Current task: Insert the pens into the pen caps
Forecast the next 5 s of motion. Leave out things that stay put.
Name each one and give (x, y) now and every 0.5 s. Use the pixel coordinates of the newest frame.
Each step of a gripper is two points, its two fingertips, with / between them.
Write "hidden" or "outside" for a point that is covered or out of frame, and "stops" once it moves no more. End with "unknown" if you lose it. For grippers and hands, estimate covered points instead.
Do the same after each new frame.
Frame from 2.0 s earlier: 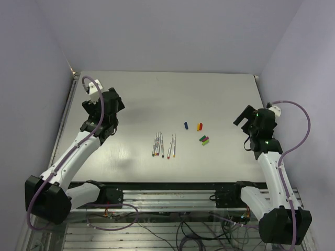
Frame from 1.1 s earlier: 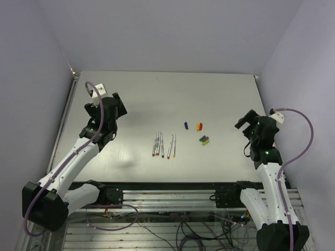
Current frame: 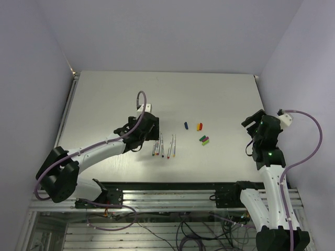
robot's left gripper: (140, 131)/(156, 132) (143, 139)/(154, 140) (145, 140)/(155, 142) (146, 142)/(155, 143) (146, 144)/(154, 146) (146, 146)/(153, 147) (151, 147)/(151, 147) (149, 146)/(149, 146) (146, 136)/(146, 136) (151, 127)/(151, 127) (153, 129)/(153, 129)
robot's right gripper: (249, 118)/(260, 128) (250, 123)/(254, 127) (250, 125)/(252, 126) (249, 125)/(251, 127) (249, 125)/(251, 127) (248, 125)/(250, 127) (248, 126)/(250, 128) (246, 128)/(248, 130) (236, 126)/(238, 128) (207, 129)/(211, 130) (202, 131)/(208, 133)

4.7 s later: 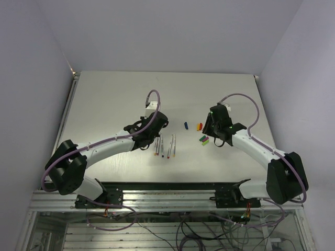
dark green pen cap: (202, 138) (202, 138) (202, 138) (202, 138) (202, 138) (200, 139) (197, 140) (196, 140) (195, 140) (195, 140) hidden
robot's left gripper: (152, 128)/(152, 128) (153, 130)/(153, 130) (152, 132)/(152, 132) (151, 132)/(151, 132) (151, 132)/(151, 132) (150, 133)/(150, 133) (149, 133)/(149, 133) stops
robot's right gripper: (203, 130)/(209, 131) (201, 128)/(207, 130) (199, 130)/(207, 132) (199, 131)/(207, 133) (198, 133)/(206, 136) (195, 135)/(203, 137) (191, 136)/(198, 137) (192, 138)/(199, 139) (194, 140)/(198, 140) (194, 139)/(195, 139) (194, 140)/(195, 140)

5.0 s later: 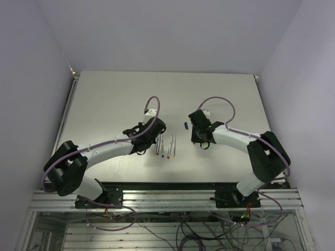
white pen with dark green end: hidden (181, 121) (192, 119) (194, 120) (195, 120) (194, 120) (193, 119) (192, 118) (190, 117) (188, 114) (184, 110)
dark green pen cap: hidden (206, 102) (208, 98) (206, 98) (203, 98) (202, 99) (200, 100) (195, 102) (192, 102) (190, 100) (186, 96)
robot's left gripper: (149, 135)/(149, 135) (169, 126)/(169, 126) (191, 123)/(191, 123) (194, 125)/(194, 125) (194, 124)/(194, 124) (193, 123)/(193, 123) (193, 122)/(193, 122) (193, 121)/(193, 121) (190, 118)/(190, 118) (187, 116)/(187, 116) (186, 113)/(186, 113)
robot's right gripper: (194, 139)/(195, 139) (199, 112)/(200, 112) (208, 98)/(209, 98) (207, 96)/(208, 96) (203, 99)/(204, 99) (203, 99)/(204, 99) (200, 100)/(201, 100) (193, 103)/(194, 103) (191, 103)/(192, 103) (189, 103)/(190, 103) (189, 93)/(194, 93)

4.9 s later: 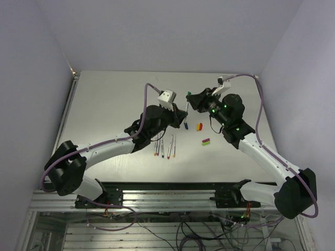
white pen with dark green end: (186, 110) (169, 105) (157, 104) (153, 106) stops
dark green pen cap: (188, 96) (169, 92) (159, 90) hidden hidden hidden (153, 98) stops
robot's left gripper: (186, 113)/(186, 113) (173, 112)/(173, 112) (158, 108)/(158, 108) (154, 108)/(154, 108) (149, 109)/(157, 108) (145, 115)/(155, 115) (150, 137)/(159, 139) (150, 140)/(158, 141) (149, 143)/(157, 144) (153, 144)/(153, 144) (152, 144)/(152, 144)
robot's right gripper: (188, 96)/(191, 95) (198, 87)/(213, 88) (201, 103)/(214, 105) (204, 108)/(216, 111) (203, 110)/(215, 112) (205, 112)/(216, 114) (209, 116)/(218, 118) (208, 118)/(217, 121) (208, 119)/(216, 121) (210, 124)/(219, 127) (210, 139)/(219, 143)

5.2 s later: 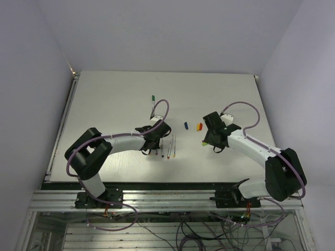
light green pen cap: (206, 143) (206, 143) (206, 143) hidden hidden hidden hidden hidden (205, 127) stops
magenta pen cap: (206, 140) hidden hidden (201, 132) stops
robot's right gripper: (209, 141)/(217, 144) (206, 141)/(214, 144) (205, 141)/(213, 144) (204, 141)/(212, 144) (204, 140)/(212, 142) (209, 137)/(217, 137) (206, 133)/(213, 132) (202, 126)/(210, 126) (205, 122)/(211, 122) (207, 122)/(212, 122) (205, 120)/(213, 119)

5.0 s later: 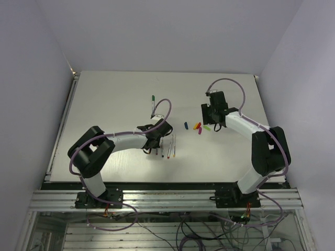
white pen with light green end: (154, 144) (153, 143) (153, 142) (152, 142) (152, 142) (152, 141) (150, 141) (155, 126) (175, 116) (188, 115) (193, 115)
light green pen cap: (207, 128) (207, 128) hidden hidden (206, 126) (206, 126) hidden hidden (206, 98) (204, 94) (203, 93)
robot's left gripper: (151, 143)/(151, 143) (151, 143)/(151, 143) (150, 142)/(150, 142) (150, 142)/(150, 142) (150, 142)/(150, 142) (150, 142)/(150, 142) (149, 141)/(149, 141) (152, 126)/(152, 126) (177, 118)/(177, 118) (189, 118)/(189, 118) (193, 117)/(193, 117)
robot's right gripper: (205, 121)/(213, 120) (203, 126)/(210, 125) (204, 129)/(210, 128) (204, 126)/(209, 125) (204, 125)/(208, 124) (205, 124)/(206, 124) (209, 116)/(210, 116) (208, 105)/(209, 105) (206, 94)/(207, 94) (205, 91)/(206, 91) (204, 90)/(204, 90)

